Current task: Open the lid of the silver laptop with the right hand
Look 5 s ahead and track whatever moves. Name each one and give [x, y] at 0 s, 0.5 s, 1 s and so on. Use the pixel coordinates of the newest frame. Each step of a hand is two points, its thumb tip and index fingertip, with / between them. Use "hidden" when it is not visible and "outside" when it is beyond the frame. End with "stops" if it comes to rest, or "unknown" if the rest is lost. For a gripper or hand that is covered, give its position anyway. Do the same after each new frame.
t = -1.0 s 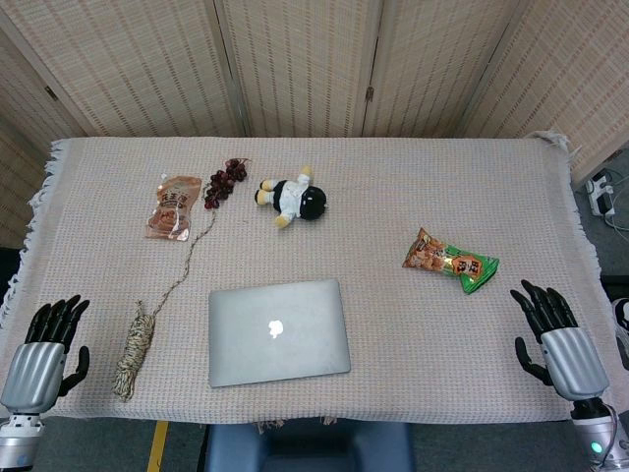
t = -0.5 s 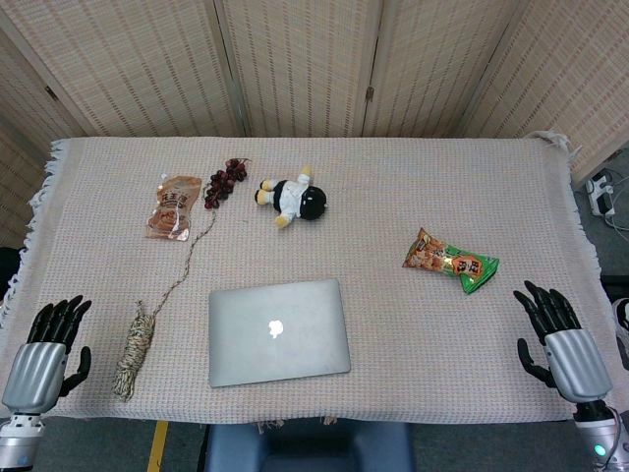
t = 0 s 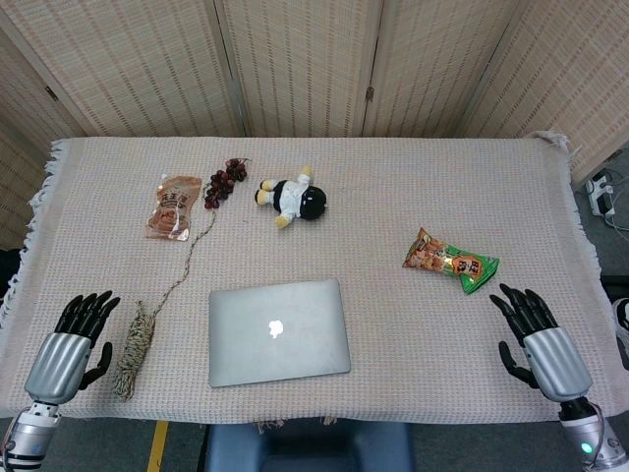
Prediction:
silver laptop: [278, 332] [278, 332] [278, 332] [278, 332] [278, 332] [278, 328] [275, 322] [271, 313] [269, 310] stops
left robot hand: [108, 343]/[119, 299] [100, 349]/[107, 303] [94, 355]/[100, 309] [95, 355]/[100, 309] [91, 354]/[97, 308] [89, 354]/[94, 308] [91, 355]/[97, 311] [114, 364]/[129, 324] [151, 384]/[174, 349] [179, 381]/[204, 347] [187, 381]/[212, 347]
right robot hand: [502, 342]/[490, 296] [409, 365]/[379, 327] [321, 390]/[279, 358] [283, 384]/[240, 360] [274, 382]/[232, 357] [272, 377]/[231, 352] [269, 371]/[228, 349] [262, 361]/[223, 344] [258, 355]/[218, 336] [257, 353]/[217, 336] [259, 350]/[221, 333]

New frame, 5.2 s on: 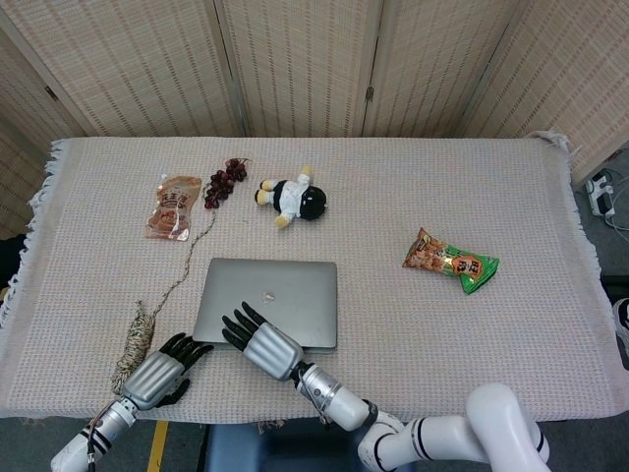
silver laptop: [268, 304] [265, 299] [264, 297] [262, 294] [259, 290] [255, 282] [250, 270] [249, 266] [250, 271] [255, 276] [255, 276]
left robot hand: [188, 381]/[213, 347] [189, 380]/[213, 346] [189, 380]/[212, 347] [188, 381]/[212, 348] [188, 381]/[213, 348] [189, 381]/[213, 348] [189, 381]/[212, 348] [187, 380]/[211, 347] [185, 379]/[209, 345] [170, 367]/[190, 329] [146, 351]/[162, 310]
right robot hand: [260, 349]/[223, 331] [267, 341]/[234, 322] [272, 325]/[242, 301] [275, 292]/[246, 265] [278, 260]/[254, 229] [282, 235]/[263, 200] [285, 211]/[272, 172] [286, 198]/[276, 154] [307, 209]/[290, 167] [374, 238]/[350, 196] [429, 268]/[403, 222]

